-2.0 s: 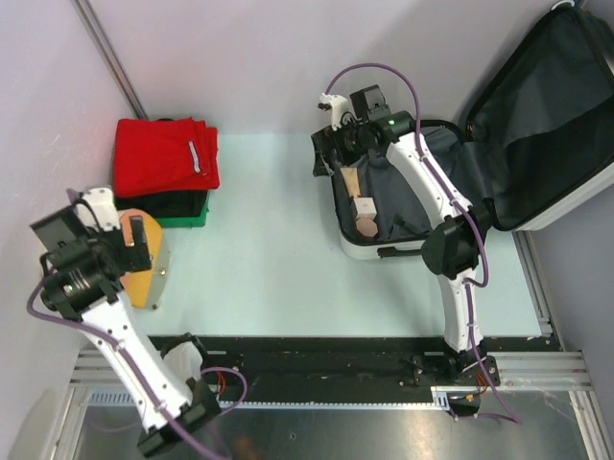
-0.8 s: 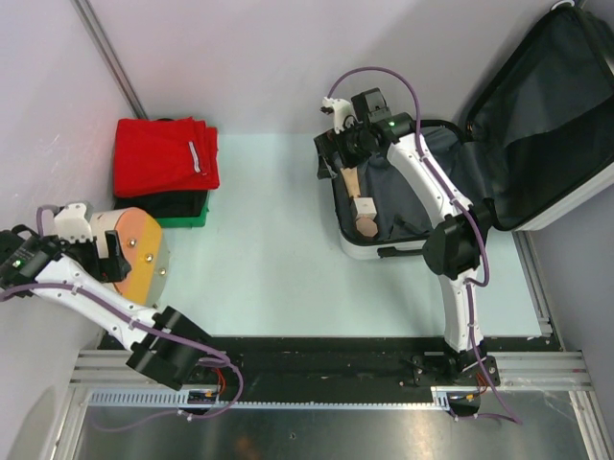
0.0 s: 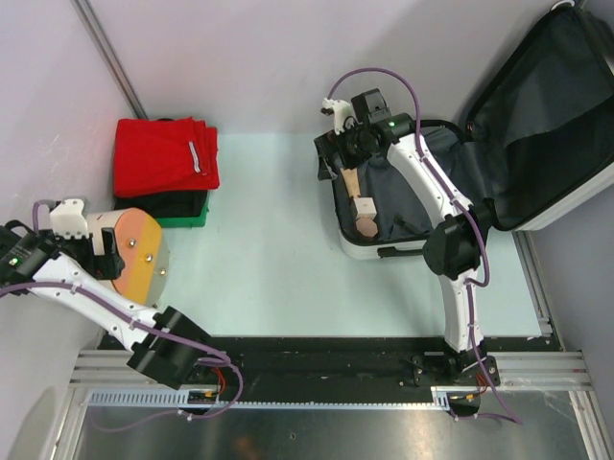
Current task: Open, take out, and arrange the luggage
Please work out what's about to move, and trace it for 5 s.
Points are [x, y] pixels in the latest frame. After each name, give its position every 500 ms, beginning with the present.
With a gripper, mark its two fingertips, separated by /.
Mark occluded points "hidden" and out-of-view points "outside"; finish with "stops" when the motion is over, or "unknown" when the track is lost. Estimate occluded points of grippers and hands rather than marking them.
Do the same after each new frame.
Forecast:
cream drawer organizer: [129, 259] [129, 259] [129, 259] [129, 259] [129, 259] [140, 253] [162, 248] [167, 242] stops
robot's left gripper: [82, 264]/[121, 262] [86, 267]/[124, 265] [88, 248]/[126, 251] [90, 252]/[129, 254] [90, 261]/[128, 260] [98, 256]/[121, 254] [145, 246]/[166, 246] [157, 241]/[189, 238] [135, 212]/[168, 210] [151, 226]/[160, 223] [153, 226]/[162, 223]
robot's right gripper: [320, 179]/[342, 165] [320, 179]/[342, 166] [320, 178]/[343, 165] [324, 177]/[346, 164] [324, 177]/[347, 164] [324, 177]/[347, 164] [327, 177]/[350, 165] [329, 176]/[352, 164] [302, 196]/[318, 186] [232, 235]/[241, 225] [211, 234]/[220, 225]

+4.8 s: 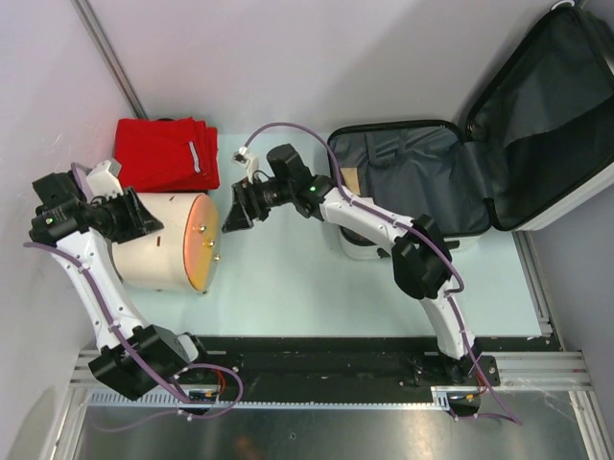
robot's left gripper: [152, 227]/[161, 224] [154, 225]/[162, 222] [154, 224]/[162, 222] [153, 218]/[161, 216] [153, 217]/[162, 214] [152, 217]/[162, 214] [149, 217]/[159, 214] stops
robot's right gripper: [223, 231]/[233, 223] [200, 242]/[209, 234] [201, 233]/[203, 231] [228, 230]/[231, 227] [284, 195]/[299, 183] [387, 224]/[398, 213] [382, 241]/[391, 234] [377, 193]/[390, 186] [390, 217]/[403, 208] [360, 235]/[367, 229] [358, 205]/[364, 202]

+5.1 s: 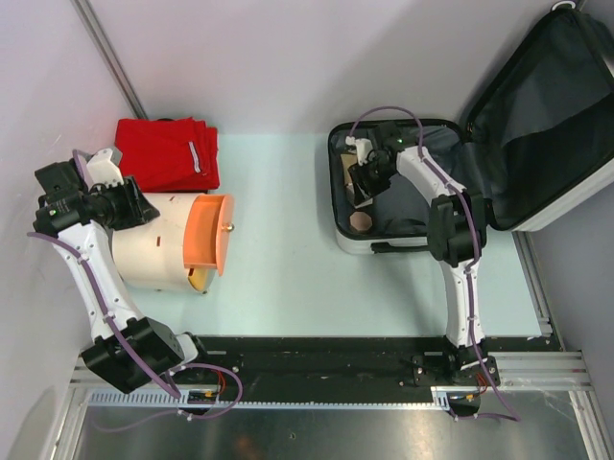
small white box: [360, 196] [360, 200] [362, 202] [363, 199] [360, 200] [360, 200] [358, 200] [306, 202] [241, 203] [202, 213] [197, 220]
robot's right gripper: [357, 204]/[367, 199] [354, 194]/[374, 181] [352, 203]/[372, 190] [360, 191]/[363, 190] [327, 174]/[345, 157] [358, 194]/[382, 187] [347, 215]/[368, 209] [355, 197]/[371, 190] [262, 177]/[268, 157] [212, 232]/[212, 210] [208, 237]/[207, 215]

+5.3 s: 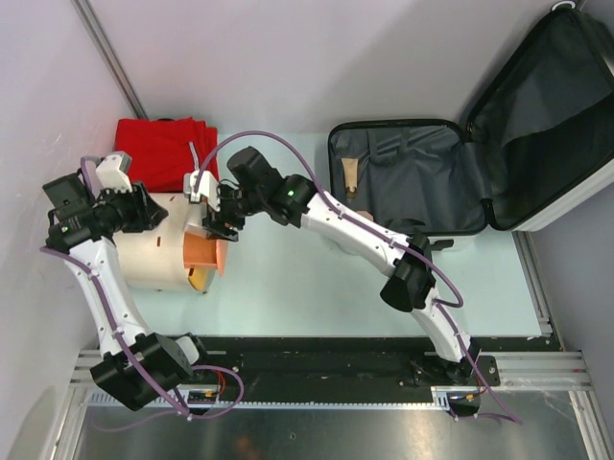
small white box: [197, 219] [205, 226] [209, 232] [198, 231] hidden hidden hidden hidden hidden hidden hidden
robot's right gripper: [208, 237]/[209, 212] [209, 230]/[212, 200] [249, 210]/[251, 196] [211, 234]/[212, 221] [202, 236]/[207, 218] [216, 243]/[220, 227] [206, 252]/[209, 239] [205, 248]/[208, 240] [229, 246]/[231, 240] [248, 249]/[254, 231] [330, 148]/[348, 145]

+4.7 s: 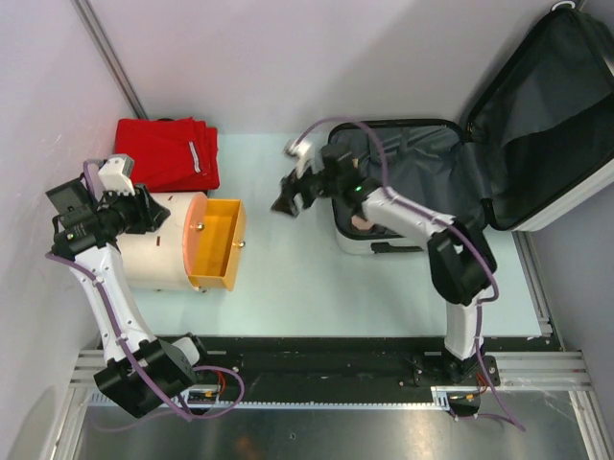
cream drawer organizer: [177, 241] [177, 241] [177, 241] [177, 241] [177, 241] [177, 241] [177, 241] [176, 241] [168, 241] stops
beige cosmetic tube: [350, 175] [350, 176] [350, 173] [353, 159] [310, 143] [232, 215] [219, 236] [217, 240] hidden hidden hidden
robot's right gripper: [273, 208]/[285, 192] [346, 157]/[362, 156] [344, 181]/[360, 180] [354, 183]/[355, 183] [305, 155]/[306, 155] [231, 224]/[236, 223] [232, 216]/[244, 213] [248, 246]/[253, 243] [213, 248]/[223, 242] [207, 247]/[217, 243] [213, 261]/[221, 259]

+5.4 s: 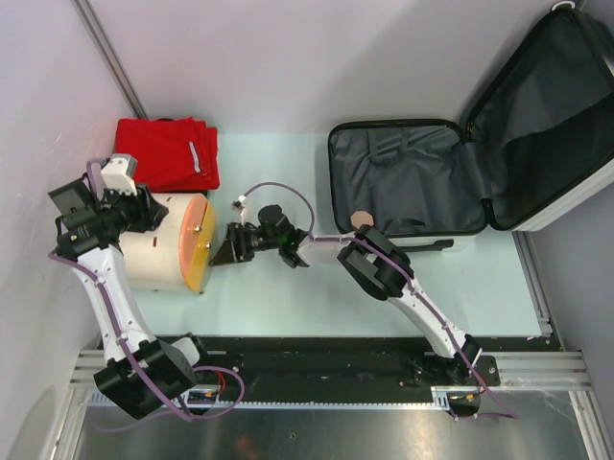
pink octagonal compact: [362, 220] [362, 220] [362, 220] [362, 220] [362, 220] [362, 220] [362, 220] [362, 220] [364, 218] [369, 211] [375, 204]
robot's right gripper: [210, 264]/[219, 263] [213, 261]/[216, 261] [236, 264]/[236, 264] [223, 250]/[230, 250] [214, 260]/[221, 261] [213, 261]/[217, 261] [226, 260]/[228, 261] [250, 242]/[260, 243] [344, 162]/[365, 155] [350, 231]/[372, 221] [357, 224]/[373, 216]

